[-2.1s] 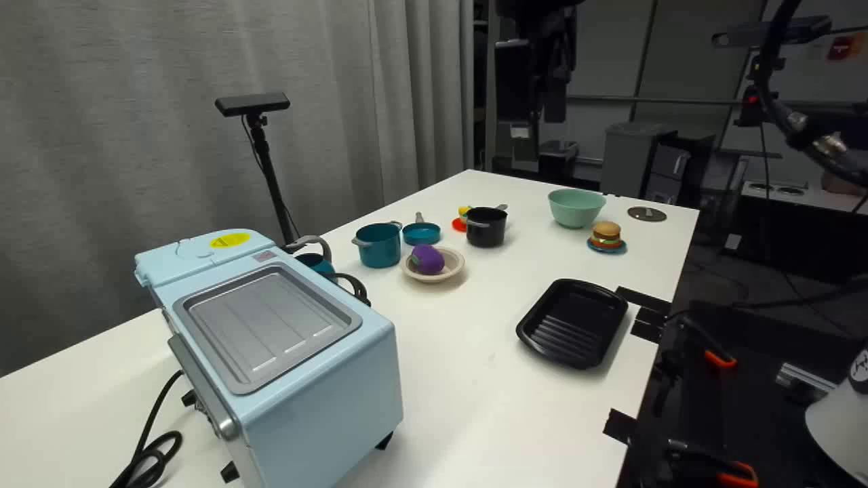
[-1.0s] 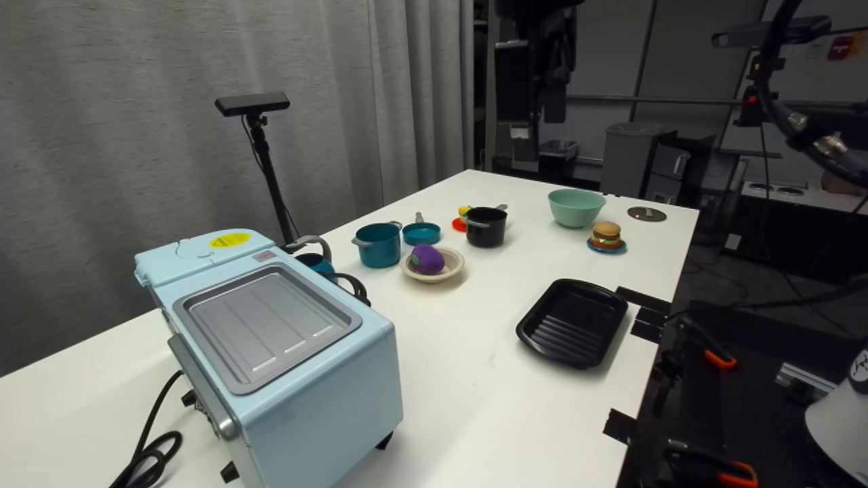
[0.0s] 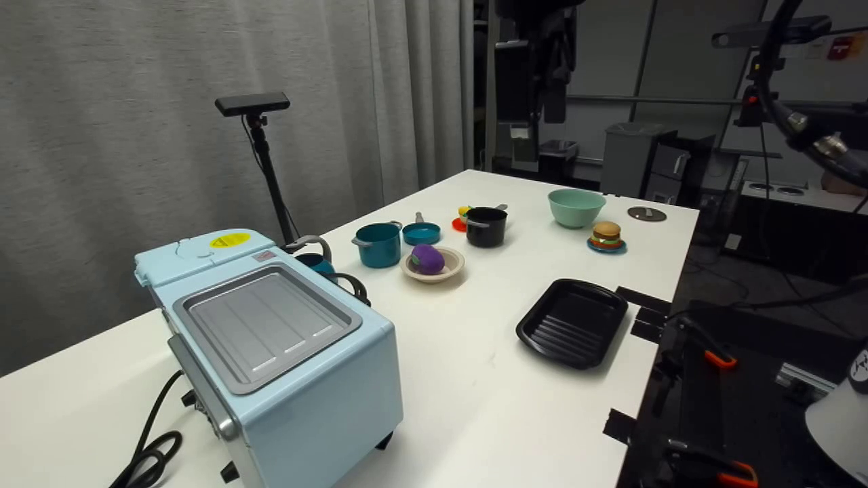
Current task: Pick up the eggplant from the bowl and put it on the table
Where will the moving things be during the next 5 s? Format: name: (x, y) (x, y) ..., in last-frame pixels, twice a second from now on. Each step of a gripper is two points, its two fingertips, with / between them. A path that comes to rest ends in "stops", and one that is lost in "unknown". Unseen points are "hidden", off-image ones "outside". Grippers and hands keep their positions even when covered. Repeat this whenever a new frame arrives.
gripper: (555, 123)/(528, 159) (555, 123)/(528, 159) (485, 84)/(448, 106) (440, 78)/(402, 96) (410, 101)/(372, 117) (399, 120)/(360, 134) (395, 126)/(357, 141) (403, 190)/(370, 208) (427, 220)/(397, 240) (439, 233)/(408, 253) (444, 235)/(415, 254)

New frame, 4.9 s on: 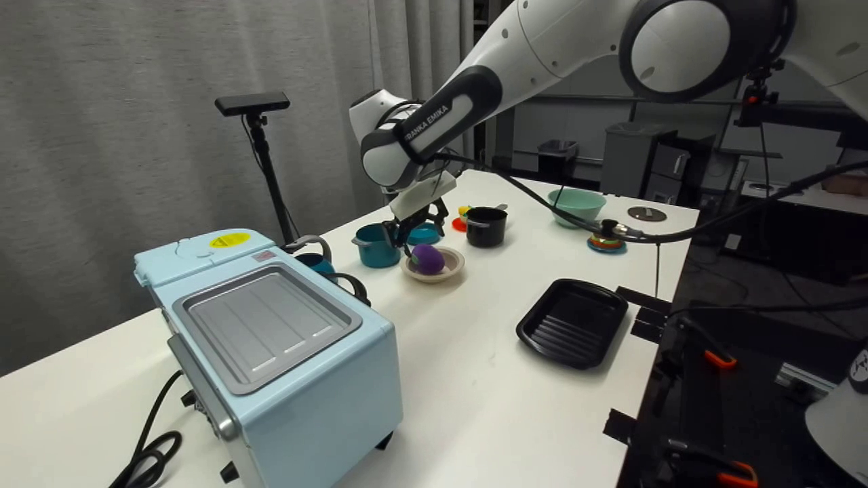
purple plush eggplant: (426, 260) (428, 259) (429, 258) (429, 256) (412, 231) (394, 204) (410, 209) (446, 244) (476, 289) (478, 313) (474, 322)
gripper: (442, 234)/(412, 253) (453, 240)/(425, 259) (453, 249)/(429, 267) (441, 255)/(433, 261) (427, 240)/(424, 242) (404, 204)/(401, 206) (422, 204)/(419, 207) (467, 243)/(465, 245) (492, 283)/(491, 286) (496, 310)/(496, 314) (490, 305)/(486, 323)

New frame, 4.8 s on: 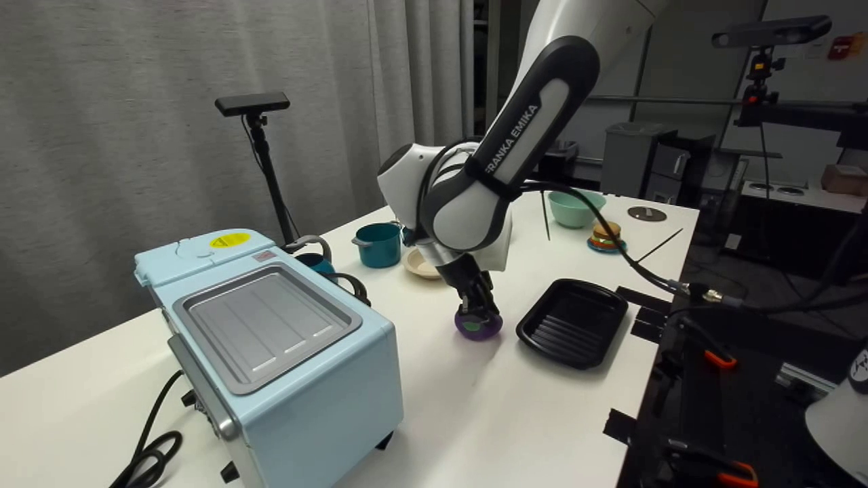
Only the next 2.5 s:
gripper: (495, 313)/(493, 323) (482, 281)/(476, 310) (484, 243)/(473, 275) (498, 227)/(483, 257) stops

